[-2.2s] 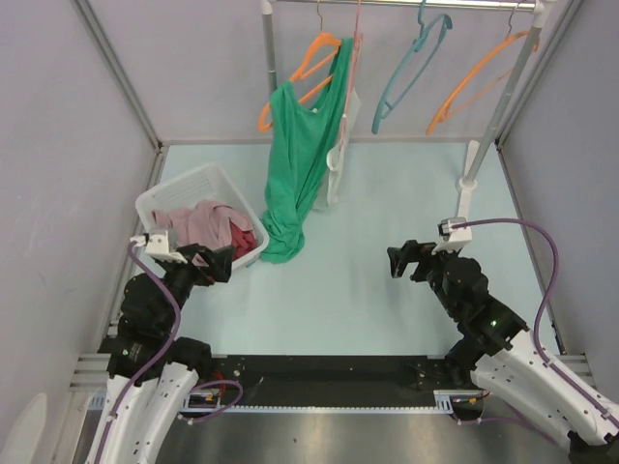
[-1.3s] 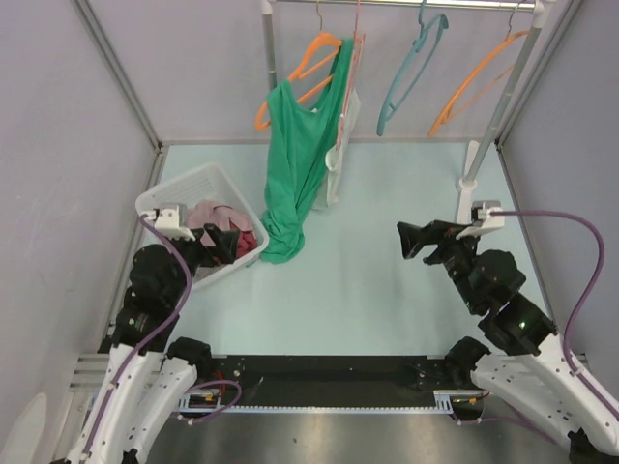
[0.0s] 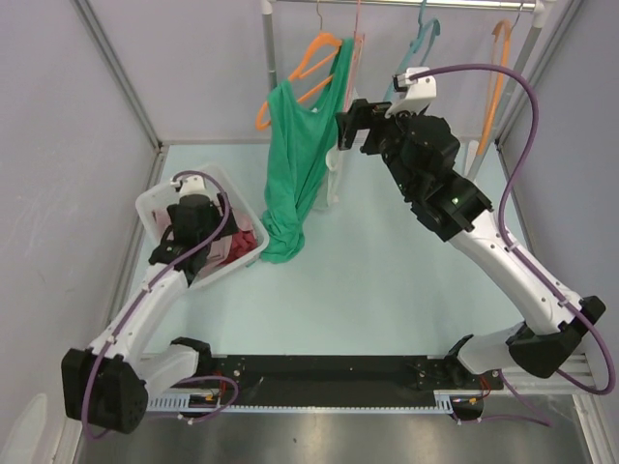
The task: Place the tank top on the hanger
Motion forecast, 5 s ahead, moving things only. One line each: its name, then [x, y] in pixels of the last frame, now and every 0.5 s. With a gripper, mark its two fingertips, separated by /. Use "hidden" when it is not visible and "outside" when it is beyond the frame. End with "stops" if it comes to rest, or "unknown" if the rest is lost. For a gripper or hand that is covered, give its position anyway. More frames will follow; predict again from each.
pink tank top: [203, 230] [203, 233] [204, 223] [219, 202] [261, 208] [335, 269] stops
teal plastic hanger: [410, 70] [408, 64] [412, 67] [407, 67] [407, 69] [411, 70] [412, 70] [414, 71] [415, 70] [417, 69] [423, 65]
robot's left gripper: [197, 225]/[228, 217] [223, 213]/[227, 212] [210, 181]/[210, 181] [169, 114]/[169, 114] [244, 85]/[244, 85] [329, 199]/[359, 221] [265, 193]/[299, 207] [272, 203]/[304, 216] stops
robot's right gripper: [340, 114]/[381, 110] [358, 118]/[399, 116] [365, 131]/[406, 129] [383, 135]/[423, 135] [404, 137]/[445, 140] [425, 155]/[467, 162] [419, 160]/[462, 164] [387, 80]/[433, 82] [395, 84]/[433, 84] [422, 93]/[426, 93] [427, 85]/[431, 85]

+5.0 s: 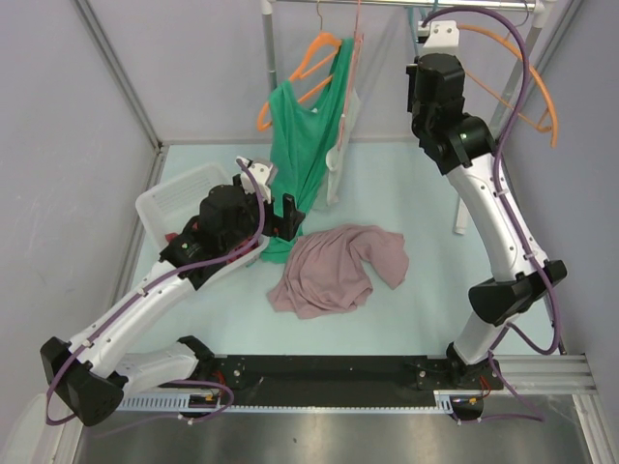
pink tank top: [337, 269] [337, 269] [337, 269] [337, 269] [337, 270] [345, 272] [356, 271] [356, 267] [357, 265] [360, 258] [355, 257]
teal plastic hanger: [423, 65] [420, 84] [412, 147] [423, 187] [432, 198] [436, 199] [435, 200] [424, 203] [423, 202] [412, 207] [394, 210]
robot's left gripper: [271, 200]/[303, 213] [271, 200]/[303, 214] [273, 202]/[305, 216] [314, 267]/[341, 281] [341, 288]/[353, 294] [401, 252]/[402, 252] [339, 262]/[365, 278] [307, 294]/[326, 305] [313, 301]/[317, 303] [311, 254]/[311, 254] [302, 238]/[304, 238]
robot's right gripper: [427, 86]/[431, 86] [428, 97]/[433, 96] [414, 183]/[418, 182] [442, 223]/[446, 223] [444, 229]/[449, 229] [451, 233]/[455, 232] [454, 230]/[458, 230] [440, 233]/[444, 233] [442, 234]/[446, 234] [431, 238]/[435, 237] [419, 242]/[423, 241]

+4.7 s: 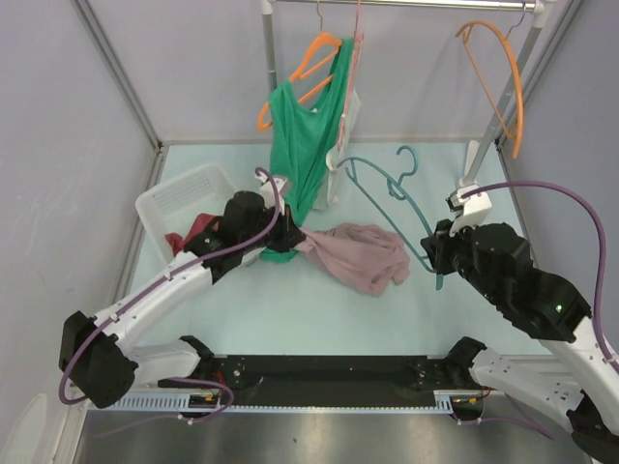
pink tank top: [358, 256] [354, 257] [351, 256] [348, 256] [346, 255] [345, 255] [344, 254] [337, 256] [331, 259] stops
teal plastic hanger: [399, 209] [392, 212] [392, 223] [390, 242] [382, 262] [373, 263] [362, 257] [352, 253] [345, 250] [346, 251] [335, 247]
robot's left gripper: [304, 236]/[304, 236] [302, 250]/[306, 251] [306, 257]/[306, 257] [297, 219]/[297, 219] [290, 223]/[290, 223] [292, 225]/[292, 225] [297, 222]/[297, 222] [302, 210]/[302, 210] [295, 203]/[302, 205] [264, 195]/[290, 211] [263, 207]/[281, 245]
robot's right gripper: [424, 240]/[427, 238] [419, 243]/[422, 241] [417, 249]/[420, 248] [426, 267]/[429, 265] [418, 284]/[421, 282] [407, 284]/[410, 282] [397, 280]/[400, 277] [378, 275]/[381, 273] [372, 272]/[375, 269] [376, 272]/[379, 270] [371, 261]/[373, 259]

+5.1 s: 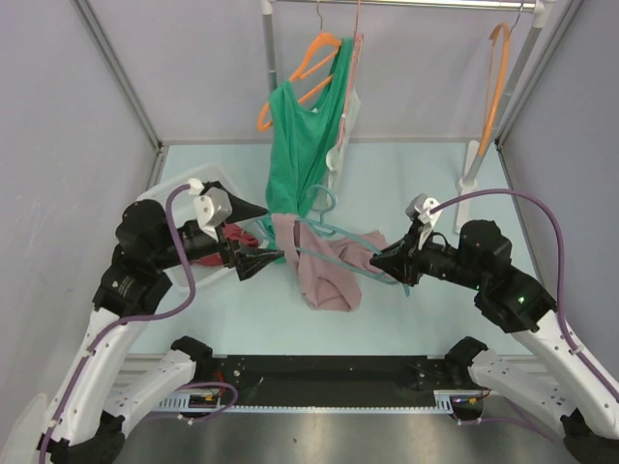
pink tank top: [329, 262] [328, 270] [328, 272] [328, 278] [326, 280] [323, 278] [323, 276] [323, 275] stops
teal plastic hanger: [333, 246] [329, 260] [329, 262] [321, 261] [308, 244] [296, 225] [294, 227] [293, 227] [294, 226] [291, 223] [303, 229]
robot's left gripper: [269, 211]/[285, 249] [278, 224]/[288, 262] [287, 253]/[290, 277] [289, 272]/[289, 276] [281, 245]/[283, 248] [277, 235]/[280, 237] [276, 236]/[278, 238] [275, 236]/[278, 238] [276, 236]/[278, 238] [269, 231]/[271, 234] [283, 237]/[285, 239]
robot's right gripper: [371, 259]/[372, 257] [367, 273]/[368, 270] [367, 269]/[367, 265] [367, 257]/[367, 253] [398, 199]/[422, 189] [327, 312]/[343, 298] [286, 331]/[299, 320] [288, 323]/[301, 315] [293, 311]/[293, 311] [342, 266]/[342, 266] [367, 267]/[367, 267]

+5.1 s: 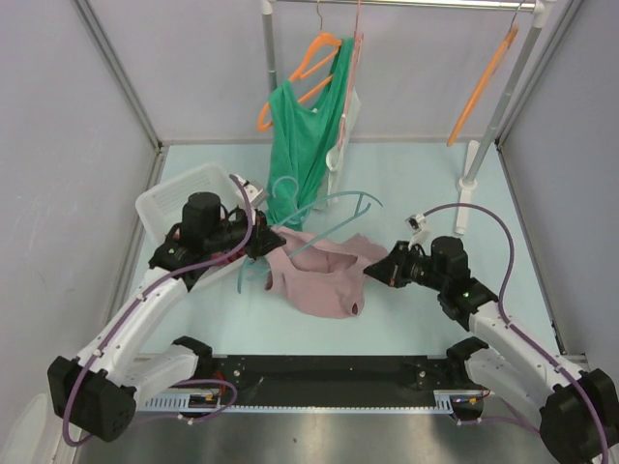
pink tank top: [323, 271] [335, 265] [341, 256] [344, 253] [344, 250] [344, 251] [339, 251] [334, 252] [331, 253] [328, 256] [325, 260]
teal plastic hanger: [305, 230] [312, 237] [315, 239] [315, 239] [315, 237] [314, 236] [315, 237] [315, 238] [315, 239] [312, 240] [311, 246]
robot's right gripper: [366, 270]/[366, 270] [398, 246]/[398, 246] [420, 218]/[420, 218] [425, 214]/[425, 214] [427, 210]/[427, 210] [426, 217]/[426, 217] [418, 217]/[418, 217] [393, 210]/[393, 210] [361, 214]/[361, 214] [355, 248]/[355, 248] [362, 258]/[377, 248]

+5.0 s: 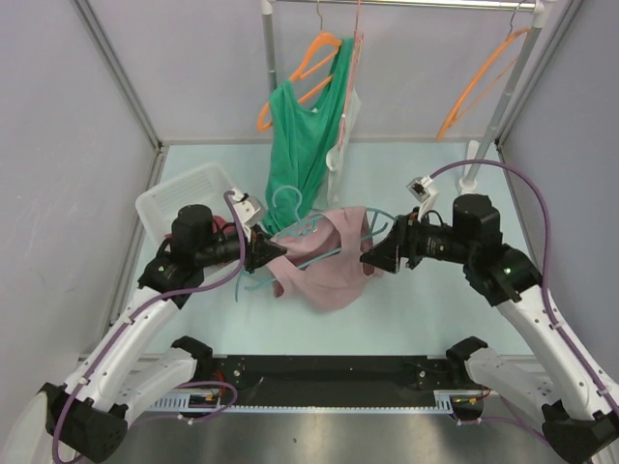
pink tank top: [325, 259] [329, 273] [332, 280] [334, 283] [341, 287] [348, 292] [379, 265] [388, 241] [384, 206] [396, 164] [388, 130]
teal plastic hanger: [310, 244] [316, 267] [319, 281] [325, 281] [345, 273] [366, 265] [407, 238] [413, 209] [402, 167] [410, 99] [408, 65]
robot's left gripper: [284, 246]/[286, 249] [290, 272]/[291, 275] [289, 277]/[289, 281] [289, 276]/[290, 284] [273, 236]/[289, 266] [237, 211]/[267, 231] [231, 209]/[263, 227] [229, 209]/[260, 226] [226, 209]/[258, 224] stops
robot's right gripper: [361, 257]/[375, 249] [368, 255]/[380, 234] [353, 267]/[357, 248] [349, 275]/[350, 272] [359, 275]/[360, 273] [385, 270]/[387, 268] [429, 245]/[432, 244] [428, 211]/[432, 211] [414, 177]/[418, 177] [419, 105]/[423, 105] [411, 64]/[415, 63]

